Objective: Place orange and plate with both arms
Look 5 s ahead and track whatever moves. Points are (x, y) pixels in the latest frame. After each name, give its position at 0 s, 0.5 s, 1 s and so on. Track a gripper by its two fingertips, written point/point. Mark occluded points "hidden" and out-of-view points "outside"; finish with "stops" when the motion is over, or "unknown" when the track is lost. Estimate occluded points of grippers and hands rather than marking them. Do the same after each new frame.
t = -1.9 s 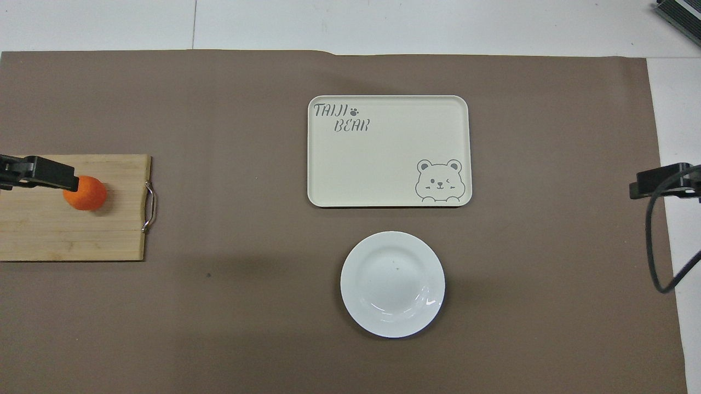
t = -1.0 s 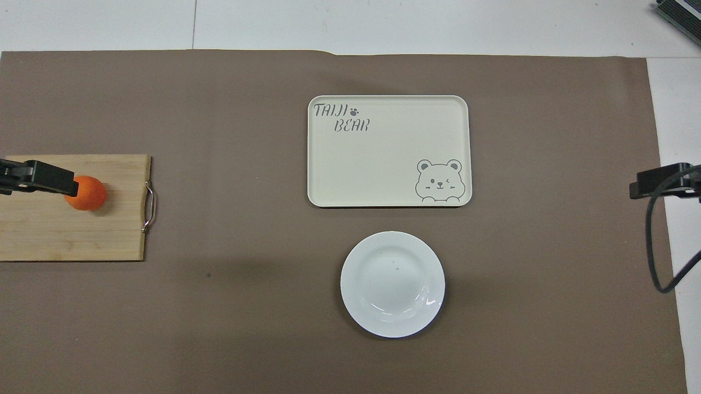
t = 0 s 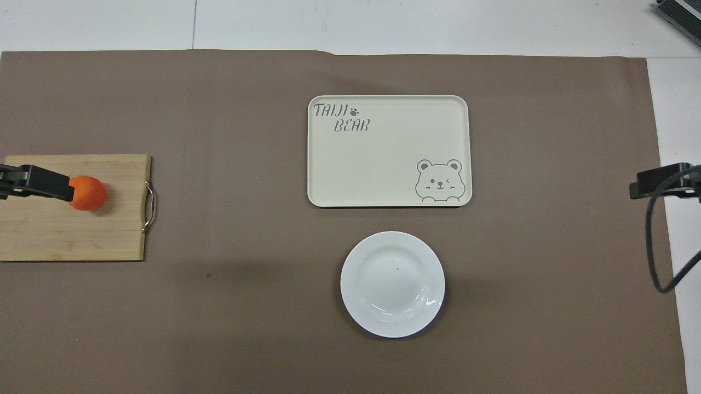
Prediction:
orange: (85, 194) (85, 194) (85, 194) (85, 194) (85, 194) (85, 194) (82, 187) (57, 172) (36, 166) (68, 169) (120, 176)
robot's left gripper: (66, 193)/(4, 192) (64, 191)/(8, 185) (58, 193)/(12, 180) (70, 190)/(32, 172) (91, 192)/(56, 175) (102, 200)/(70, 185) (98, 193)/(69, 181) (76, 176)/(43, 167) (49, 170)/(8, 167) (73, 171)/(29, 173) (146, 174)/(102, 176)

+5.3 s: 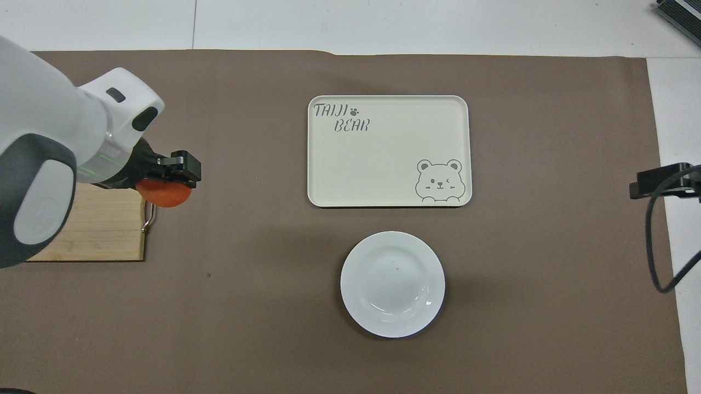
orange: (164, 183) (228, 202) hidden hidden hidden hidden (392, 297) stops
robot's left gripper: (191, 181)/(146, 185) (275, 208)/(232, 212) (359, 248)/(322, 251) (389, 268)/(354, 269) (406, 289)/(373, 290) (410, 283)/(370, 285) (368, 234)/(325, 240) (286, 187)/(242, 191) (200, 178)/(152, 177) (117, 175)/(65, 173) (83, 174)/(23, 172)
robot's right gripper: (700, 196)/(636, 192) (700, 196)/(636, 192) (700, 196)/(636, 192) (700, 196)/(636, 192) (700, 196)/(636, 192) (700, 196)/(636, 192) outside/(649, 192) (682, 196)/(621, 190) (624, 194)/(575, 184) (559, 202)/(524, 187) (502, 229)/(475, 220)

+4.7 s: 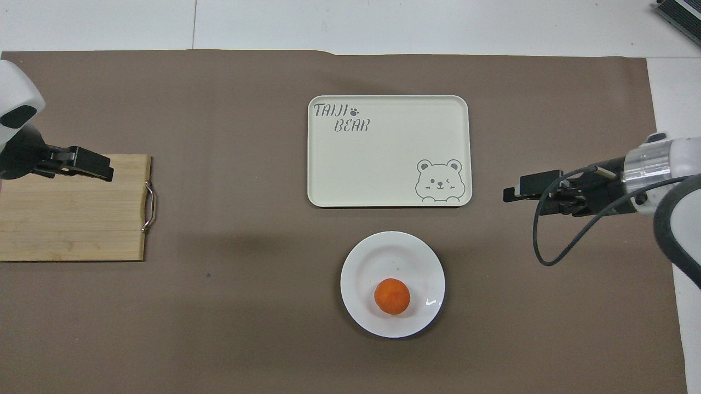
orange: (392, 297) (392, 297) (392, 297) (392, 297) (392, 297) (388, 294) (382, 285) (381, 264) (381, 220) (388, 167) (384, 150)
white plate: (392, 285) (392, 285) (392, 285) (392, 285) (392, 285) (391, 284) (390, 278) (388, 257) (388, 214) (394, 160) (391, 145)
robot's left gripper: (106, 174)/(51, 171) (72, 172)/(10, 170) stops
robot's right gripper: (535, 209)/(503, 197) (487, 239)/(463, 232) (461, 263)/(441, 257) (446, 282)/(426, 277) (441, 290)/(423, 285) (430, 289)/(427, 288) (432, 283)/(430, 283) (429, 262)/(428, 262) (431, 220)/(430, 220) (436, 171)/(436, 170) (430, 151)/(429, 151)

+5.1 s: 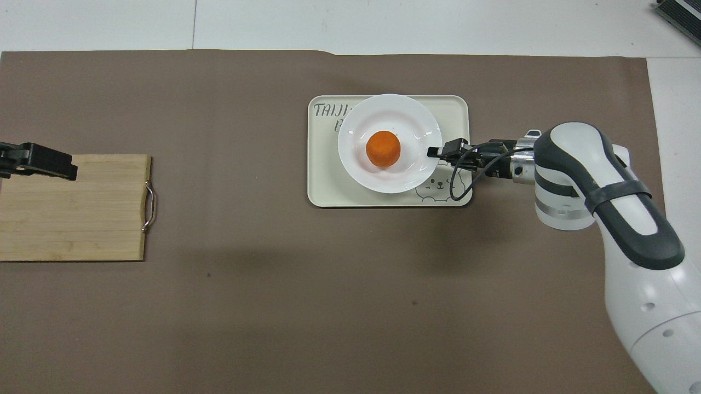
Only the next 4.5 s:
robot's right gripper: (430, 154)/(429, 153) (430, 160)/(429, 159) (436, 160)/(430, 154) (476, 151)/(455, 140) (538, 130)/(503, 126) (606, 154)/(560, 152) (681, 172)/(623, 171) (697, 184)/(636, 184) (691, 190)/(630, 191) (690, 190)/(629, 191)

